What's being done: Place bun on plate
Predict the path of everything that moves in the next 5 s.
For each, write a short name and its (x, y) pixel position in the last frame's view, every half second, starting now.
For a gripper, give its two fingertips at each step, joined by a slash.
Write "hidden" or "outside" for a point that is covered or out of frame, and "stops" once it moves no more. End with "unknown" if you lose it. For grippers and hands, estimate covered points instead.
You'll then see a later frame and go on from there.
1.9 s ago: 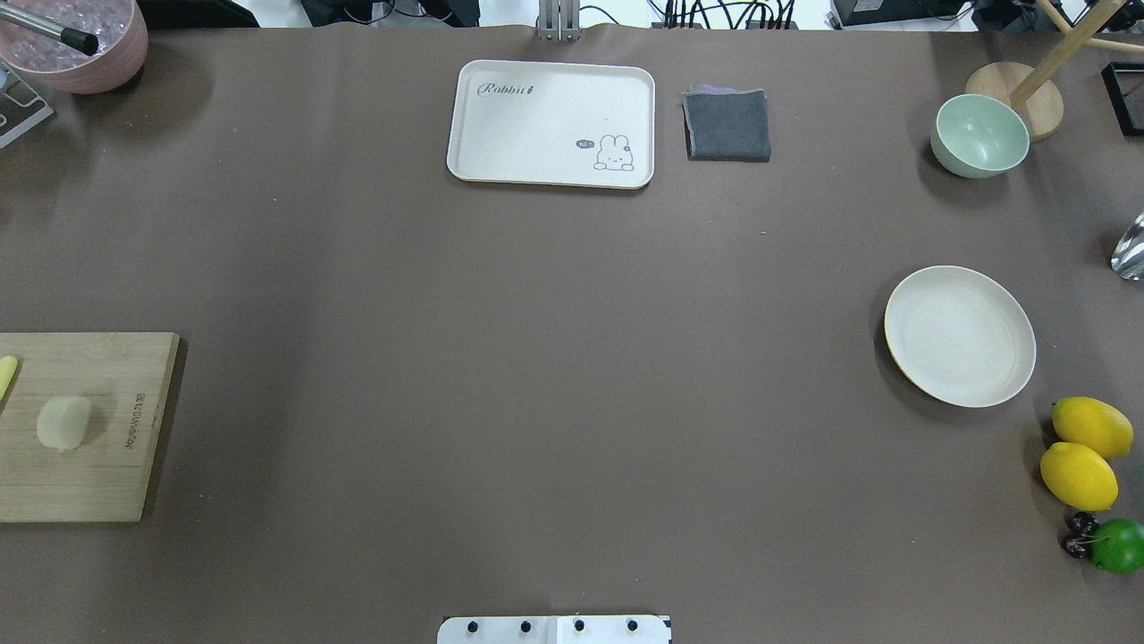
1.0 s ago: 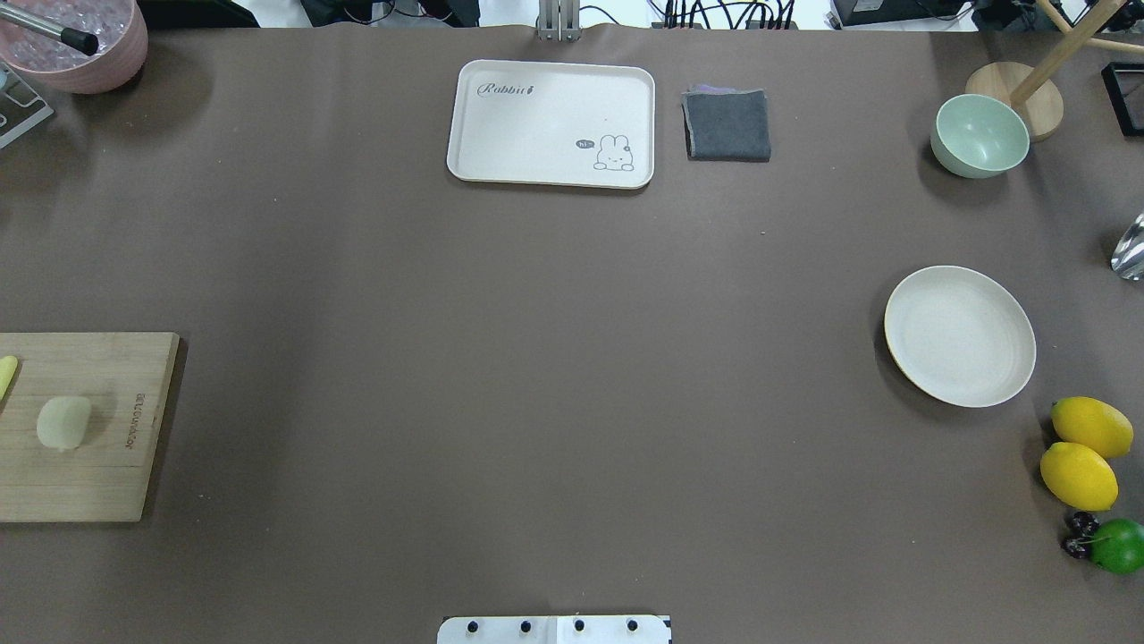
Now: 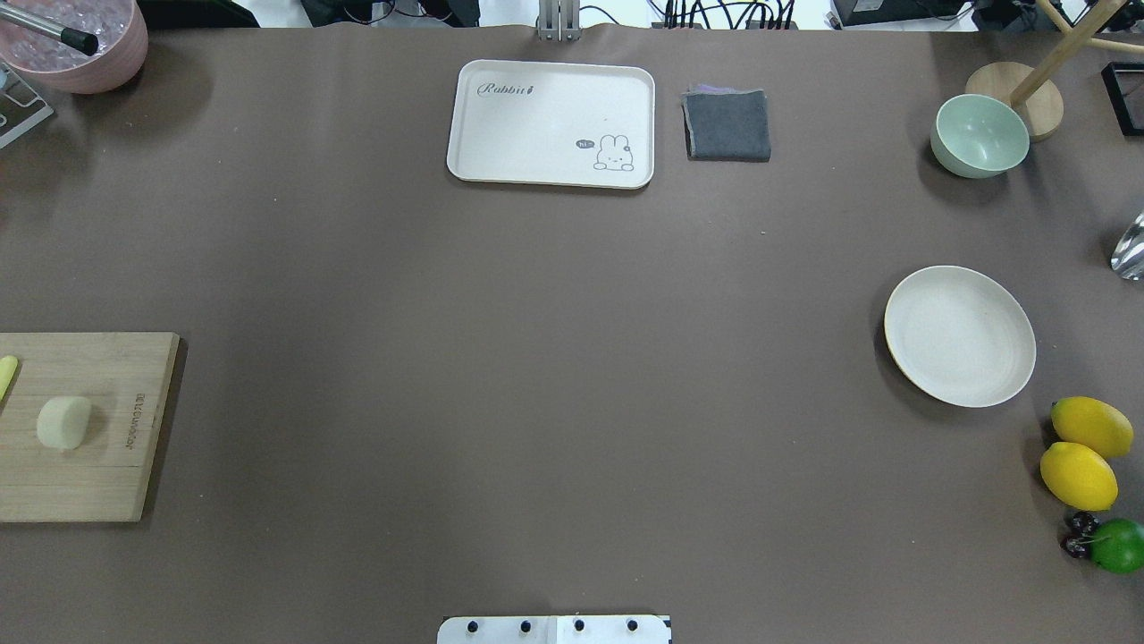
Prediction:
round white plate: (960, 336) (960, 336) (960, 336) (960, 336) (960, 336) (963, 336) (962, 339) (935, 348) (784, 321) (620, 290) (536, 340)
robot's right gripper: outside (1135, 224)/outside (1045, 264)/(1105, 267) (1024, 292)/(1070, 297) (1015, 331)/(1057, 333) (1022, 354)/(1041, 354) (1015, 355)/(1025, 355) (998, 342)/(1003, 342) (894, 309)/(897, 310) (691, 306)/(695, 308) (594, 362)/(598, 364)

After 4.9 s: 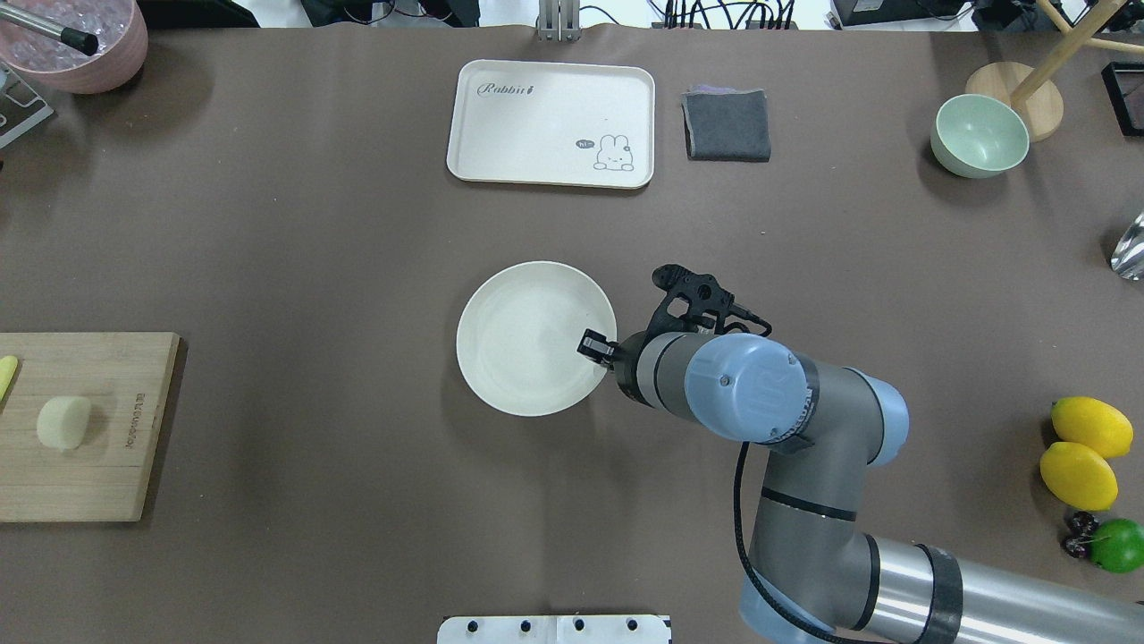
white steamed bun: (64, 422) (64, 422) (64, 422) (64, 422) (64, 422) (64, 422) (67, 420) (110, 401) (241, 352) (366, 336) (466, 353)
robot's left gripper: outside outside/(8, 184) outside/(42, 258) outside/(40, 354) (36, 384)/(96, 392) (38, 407)/(89, 415) (61, 416)/(75, 419) (107, 407)/(114, 408) (248, 339)/(255, 339) (380, 325)/(387, 324) (509, 354)/(517, 353)
robot's right gripper: (601, 353)/(605, 355) (578, 350)/(612, 364) (642, 267)/(711, 289) (802, 183)/(874, 199) (961, 177)/(1033, 185) (978, 181)/(1051, 189) (980, 182)/(1052, 189) (982, 182)/(1054, 190) (1010, 203)/(1084, 208) (1082, 234)/outside (1126, 245)/outside

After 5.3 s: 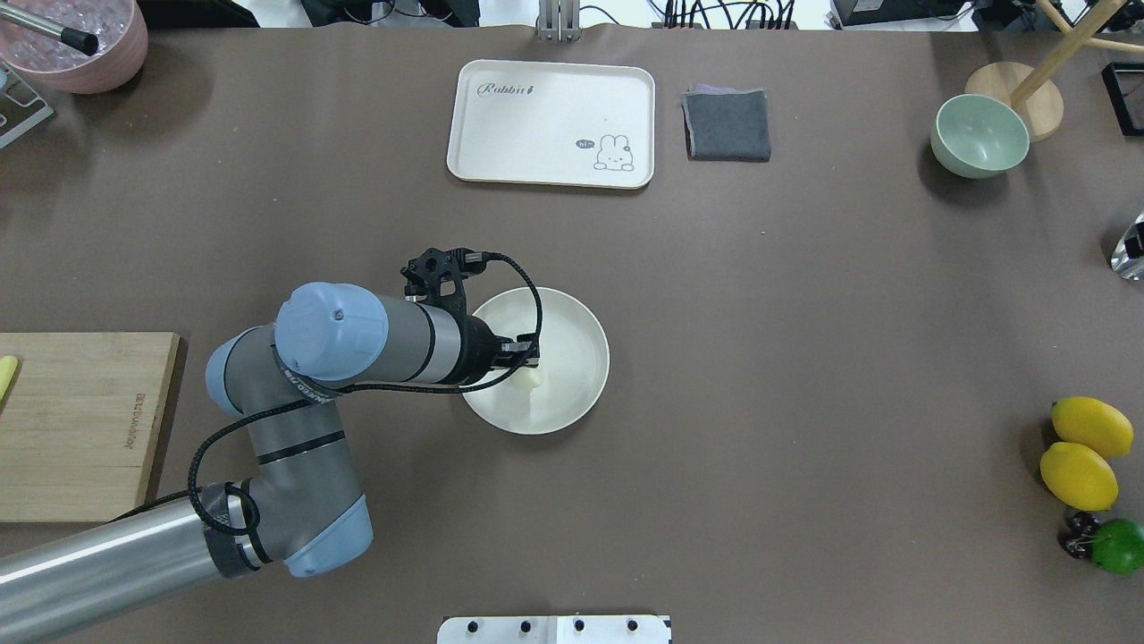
robot's left gripper: (520, 360)/(531, 358) (507, 362)/(553, 356) (481, 337)/(542, 330) (335, 255)/(405, 261) (82, 145)/(156, 170) outside outside outside outside stops
robot's right gripper: (1133, 250)/outside (1141, 263)/outside outside outside outside outside outside outside outside outside outside

